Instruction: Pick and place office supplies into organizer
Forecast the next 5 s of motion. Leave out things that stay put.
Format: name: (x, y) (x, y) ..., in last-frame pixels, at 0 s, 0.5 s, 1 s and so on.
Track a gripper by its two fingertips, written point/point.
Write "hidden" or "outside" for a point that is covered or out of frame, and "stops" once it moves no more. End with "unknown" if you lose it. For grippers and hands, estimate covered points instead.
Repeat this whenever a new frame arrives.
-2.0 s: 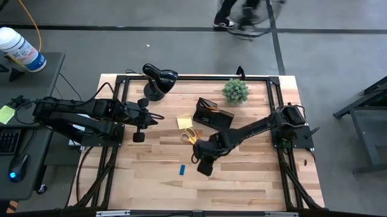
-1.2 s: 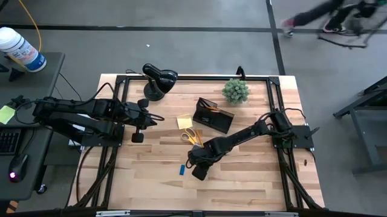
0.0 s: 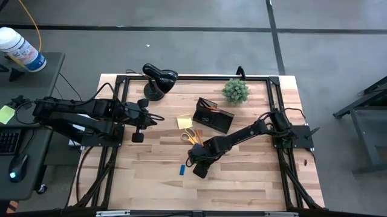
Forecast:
robot's left gripper: (157, 124)/(157, 124) (157, 124)/(157, 124) (157, 124)/(157, 124) (157, 124)/(157, 124) (157, 124)/(157, 124) (157, 123)/(157, 123) (157, 123)/(157, 123) (157, 123)/(157, 123) (157, 125)/(157, 125) (155, 135)/(155, 135) (165, 152)/(165, 153)
robot's right gripper: (202, 165)/(204, 163) (203, 168)/(204, 168) (204, 164)/(204, 164) (199, 146)/(199, 146) (202, 119)/(202, 119) (201, 115)/(201, 115) (200, 116)/(201, 114) (199, 131)/(200, 129) (201, 153)/(201, 151) (214, 150)/(214, 149) (228, 142)/(228, 142)

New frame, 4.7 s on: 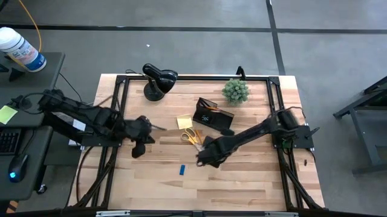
robot's left gripper: (155, 142)/(155, 142) (171, 155)/(171, 155) (173, 156)/(173, 157) (174, 164)/(174, 164) (183, 171)/(183, 171) (179, 169)/(179, 169) (177, 167)/(181, 171) (178, 163)/(186, 168) (175, 171)/(183, 175) (183, 169)/(191, 172) (179, 168)/(187, 171)
robot's right gripper: (219, 145)/(219, 145) (234, 142)/(235, 141) (235, 149)/(235, 149) (233, 148)/(233, 148) (232, 145)/(232, 145) stops

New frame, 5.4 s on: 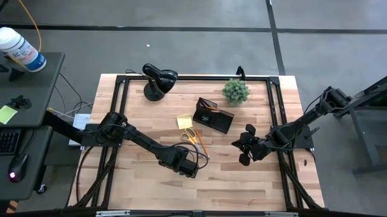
robot's left gripper: (178, 166)/(186, 170) (180, 169)/(187, 172) (181, 169)/(182, 169) (183, 163)/(184, 163) (188, 156)/(188, 156) (197, 149)/(197, 149) (194, 151)/(194, 151) (188, 160)/(191, 165) (184, 162)/(187, 167) (184, 164)/(187, 168) (186, 159)/(188, 164)

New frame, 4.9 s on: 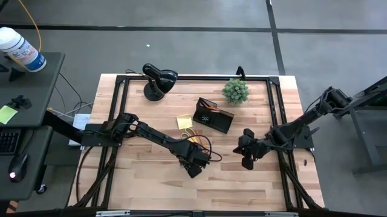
robot's left gripper: (185, 160)/(188, 164) (187, 160)/(187, 161) (192, 154)/(192, 154) (218, 129)/(218, 129) (212, 121)/(212, 121) (207, 118)/(207, 118) (208, 114)/(207, 117) (201, 133)/(201, 137) (198, 163)/(198, 167) (183, 168)/(182, 172) (177, 172)/(177, 173)
robot's right gripper: (233, 152)/(233, 152) (231, 148)/(231, 148) (231, 148)/(231, 147) (229, 146)/(229, 146) (229, 145)/(229, 145) (228, 145)/(228, 144) (227, 144)/(227, 143) (227, 144)/(227, 143) (227, 146)/(227, 145) (228, 151)/(228, 151) (210, 161)/(210, 160)

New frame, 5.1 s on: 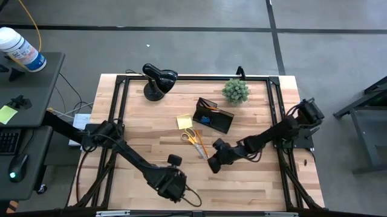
robot's right gripper: (207, 161)/(208, 161) (200, 158)/(201, 158) (200, 155)/(200, 154) (200, 153)/(200, 152) (205, 149)/(205, 149) (211, 157)/(212, 157) (210, 155)/(213, 153) (208, 158)/(212, 156) stops

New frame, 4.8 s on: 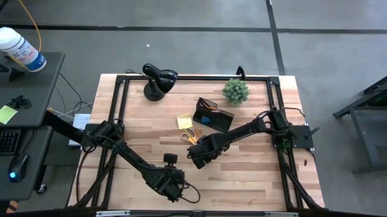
orange pencil: (203, 144) (203, 144) (203, 144) (202, 146) (201, 147) (201, 146) (199, 142) (195, 123) (205, 107) (211, 113) (211, 105)
robot's right gripper: (208, 158)/(211, 156) (207, 158)/(211, 156) (208, 160)/(211, 158) (209, 161)/(211, 159) (209, 160)/(209, 160) (212, 156)/(212, 156) (211, 153)/(211, 153) (211, 134)/(211, 134) (221, 122)/(221, 122) (224, 121)/(224, 121) (223, 110)/(223, 110)

